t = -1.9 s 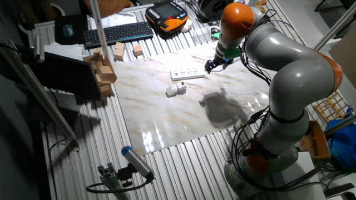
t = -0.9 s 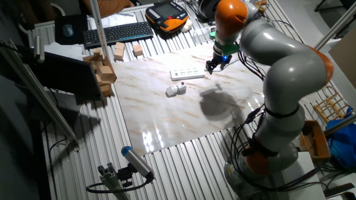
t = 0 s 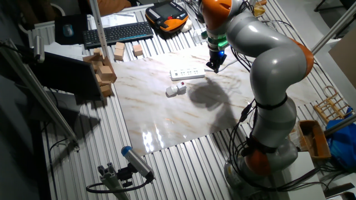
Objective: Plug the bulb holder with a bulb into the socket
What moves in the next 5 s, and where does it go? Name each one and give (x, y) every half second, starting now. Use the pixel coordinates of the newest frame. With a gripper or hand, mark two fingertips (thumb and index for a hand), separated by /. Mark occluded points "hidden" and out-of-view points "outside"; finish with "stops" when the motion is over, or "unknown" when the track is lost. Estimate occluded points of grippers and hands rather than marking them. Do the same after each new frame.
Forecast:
gripper: (215, 72)/(216, 72) (215, 72)/(215, 72) (215, 72)/(215, 72) (215, 72)/(215, 72) (215, 72)/(215, 72) (214, 72)/(214, 72) (203, 74)/(203, 74) (200, 76)/(200, 76) stops

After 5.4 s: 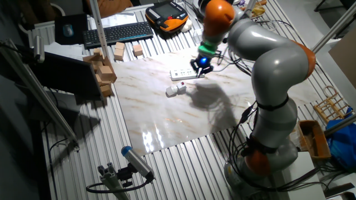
white bulb holder with bulb: (176, 89) (176, 89) (176, 89) (176, 89) (176, 89) (176, 89) (176, 89) (176, 89) (177, 89) (179, 87) (181, 83)
gripper: (197, 76)/(198, 77) (184, 77)/(189, 79) (177, 75)/(186, 82) (177, 77)/(184, 85) (177, 78)/(184, 87) (178, 80)/(185, 88) (178, 81)/(185, 90) (179, 83)/(183, 88) (179, 83)/(184, 88) (183, 79)/(188, 83) (184, 76)/(190, 80)

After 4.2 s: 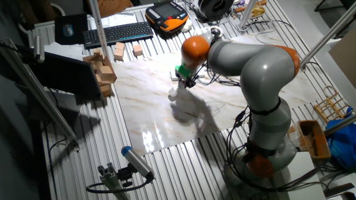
white bulb holder with bulb: (177, 89) (180, 85) (182, 82) (184, 79) (184, 78) (183, 77) (185, 77) (186, 77) stops
gripper: (180, 82)/(185, 87) (184, 77)/(189, 81) (184, 75)/(190, 78) (183, 73)/(189, 76) (181, 71)/(188, 73) (180, 71)/(187, 71) (181, 71)/(187, 70) stops

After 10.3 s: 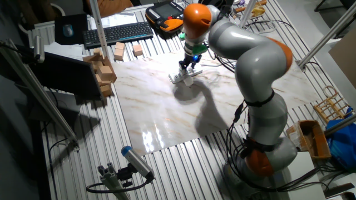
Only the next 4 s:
human hand: outside outside outside (134, 17)/(139, 26) (131, 22)/(133, 29) (128, 25)/(127, 31) (128, 25)/(127, 31) (134, 22)/(136, 29) (140, 20)/(144, 27)
gripper: (184, 72)/(192, 68) (193, 70)/(196, 68) stops

